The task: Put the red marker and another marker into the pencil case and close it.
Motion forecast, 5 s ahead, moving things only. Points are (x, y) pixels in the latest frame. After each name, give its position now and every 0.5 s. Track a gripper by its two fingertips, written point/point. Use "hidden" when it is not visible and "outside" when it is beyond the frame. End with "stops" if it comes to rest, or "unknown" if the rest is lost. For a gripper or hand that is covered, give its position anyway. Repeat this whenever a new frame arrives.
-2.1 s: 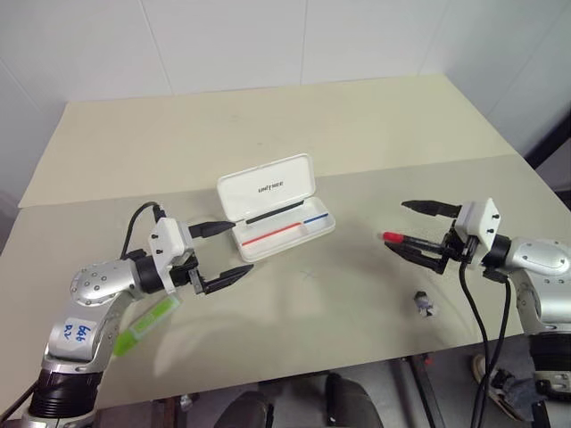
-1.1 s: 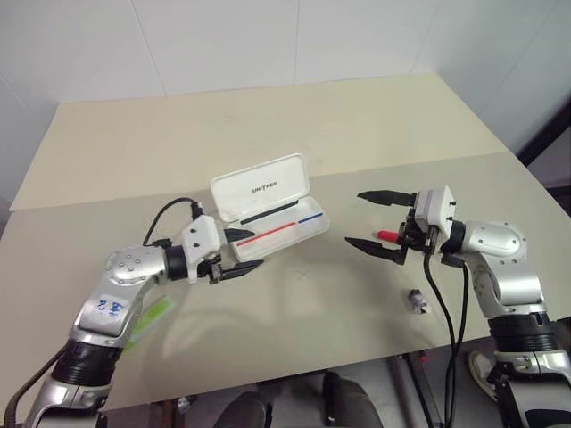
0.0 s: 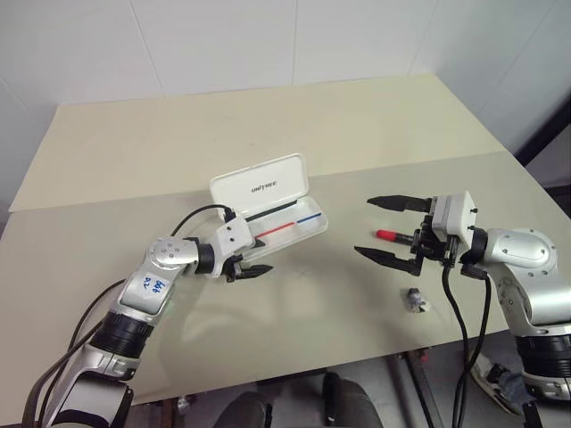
white pencil case: (269, 208) (271, 208) (279, 216) (293, 238) (293, 243) (293, 243) (291, 243) (287, 243) (283, 243) (275, 241) (272, 243)
red and black marker: (411, 241) (412, 241) (414, 243) (414, 242) (411, 241) (411, 241) (410, 240) (407, 239) (403, 238) (391, 240) (373, 227)
green highlighter marker: (140, 327) (140, 327) hidden hidden hidden (138, 327) (137, 329) (134, 333) (131, 335) (127, 335) (120, 342)
small gray eraser: (418, 300) (418, 301) (421, 303) (422, 304) (419, 301) (419, 301) (418, 300) (415, 299) (411, 296) (401, 289) (400, 291)
left gripper: (266, 244)/(273, 267) (267, 246)/(270, 257) (270, 256)/(273, 262) (278, 281)/(281, 290) (280, 286)/(284, 309) (285, 274)/(296, 314) (270, 259)/(283, 303) (251, 238)/(261, 286) (234, 222)/(243, 272) (224, 226)/(234, 275) (227, 232)/(237, 280)
right gripper: (367, 201)/(353, 248) (370, 195)/(360, 244) (371, 191)/(360, 240) (371, 195)/(361, 244) (369, 201)/(360, 249) (369, 208)/(363, 256) (381, 214)/(374, 256) (399, 220)/(391, 256) (410, 227)/(402, 254) (394, 236)/(391, 246) (377, 222)/(375, 233)

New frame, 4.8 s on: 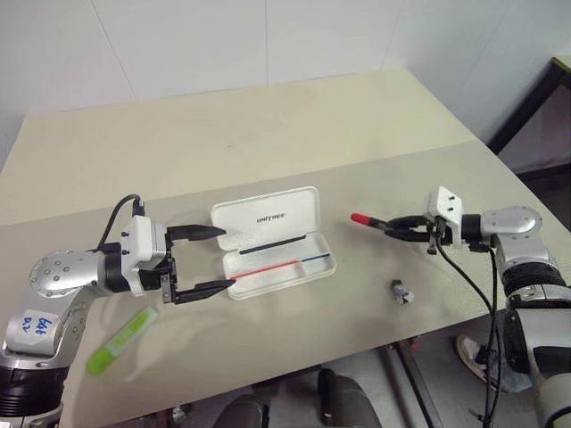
red and black marker: (383, 226) (356, 230) (295, 252) (281, 249) (277, 247) (281, 247) stops
green highlighter marker: (122, 340) (119, 344) (120, 342) (118, 344) (114, 347) (118, 345) (124, 341) (127, 337) (138, 315) (189, 278) (255, 270)
left gripper: (227, 232)/(236, 281) (224, 234)/(235, 282) (204, 249)/(217, 294) (201, 253)/(216, 297) (185, 257)/(204, 299) (139, 277)/(166, 313) (113, 303)/(144, 333) (123, 316)/(146, 340) (142, 302)/(156, 317) (194, 267)/(203, 283) (259, 259)/(266, 277)
right gripper: (386, 223)/(384, 232) (360, 224)/(360, 237) (299, 243)/(301, 254) (276, 231)/(284, 263) (286, 227)/(299, 274) (311, 224)/(324, 273) (320, 218)/(331, 266) (320, 218)/(331, 266) (319, 218)/(331, 267) (326, 226)/(337, 273) (347, 237)/(355, 284)

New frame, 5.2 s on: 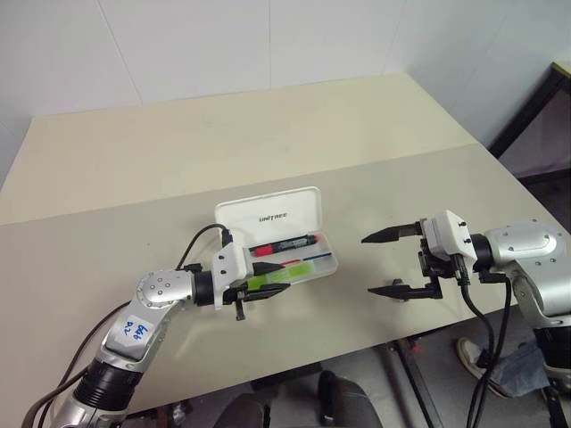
green highlighter marker: (280, 276) (265, 271) (271, 276) (271, 277) (272, 277) (274, 276) (274, 276) (272, 276) (271, 277) (265, 280) (264, 280)
small gray eraser: (401, 291) (404, 292) (404, 292) (405, 293) (406, 294) (409, 294) (409, 294) (408, 294) (405, 288) (398, 269) (348, 253)
left gripper: (285, 266)/(291, 284) (268, 262)/(273, 279) (269, 264)/(277, 295) (266, 256)/(278, 299) (256, 254)/(270, 303) (246, 259)/(265, 309) (246, 260)/(265, 309) (244, 255)/(264, 304) (247, 247)/(265, 299) (249, 250)/(268, 299) (228, 252)/(247, 299)
right gripper: (360, 242)/(367, 290) (362, 238)/(367, 286) (360, 240)/(364, 289) (372, 243)/(371, 287) (402, 250)/(388, 285) (418, 259)/(394, 285) (412, 269)/(382, 286) (413, 277)/(383, 288) (408, 278)/(392, 283) (393, 259)/(386, 265) (339, 247)/(336, 256)

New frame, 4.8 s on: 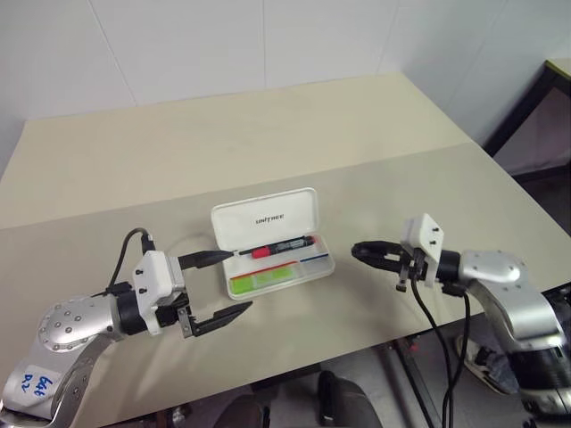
white pencil case: (272, 244) (270, 244) (266, 245) (266, 245) (267, 245) (267, 245) (270, 244) (272, 245) (276, 255) (280, 264) (281, 266)
small gray eraser: (363, 251) (326, 256) (315, 261) (315, 263) (316, 264) (316, 264) (318, 264) (319, 264) (320, 264) (321, 265) hidden
left gripper: (234, 253)/(253, 302) (219, 250)/(237, 295) (215, 251)/(236, 295) (211, 243)/(234, 285) (206, 231)/(227, 269) (213, 232)/(222, 250) (208, 213)/(210, 216) (196, 195)/(199, 197) (232, 216)/(234, 219) (267, 243)/(268, 246) (272, 257)/(273, 260)
right gripper: (354, 244)/(351, 253) (315, 251)/(315, 260) (304, 258)/(305, 267) (292, 229)/(298, 264) (327, 218)/(329, 259) (359, 212)/(355, 253) (363, 210)/(356, 251) (364, 210)/(357, 250) (361, 205)/(353, 245) (359, 198)/(348, 239) (367, 193)/(352, 235)

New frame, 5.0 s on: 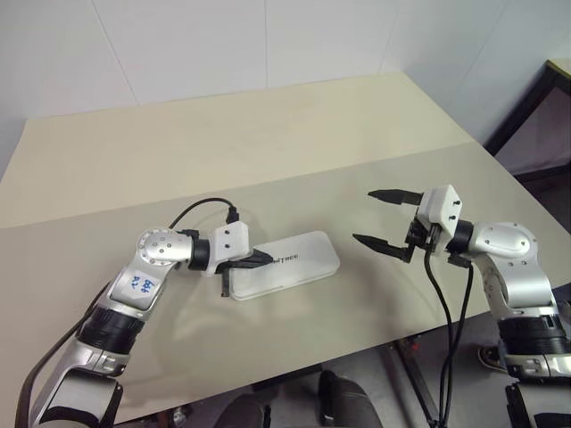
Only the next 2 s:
left gripper: (272, 257)/(273, 260) (265, 241)/(266, 244) (244, 229)/(244, 232) (217, 228)/(233, 265) (212, 228)/(231, 267)
right gripper: (367, 193)/(352, 235) (375, 203)/(358, 242) (373, 205)/(357, 243) (365, 198)/(349, 239) (380, 197)/(365, 235)

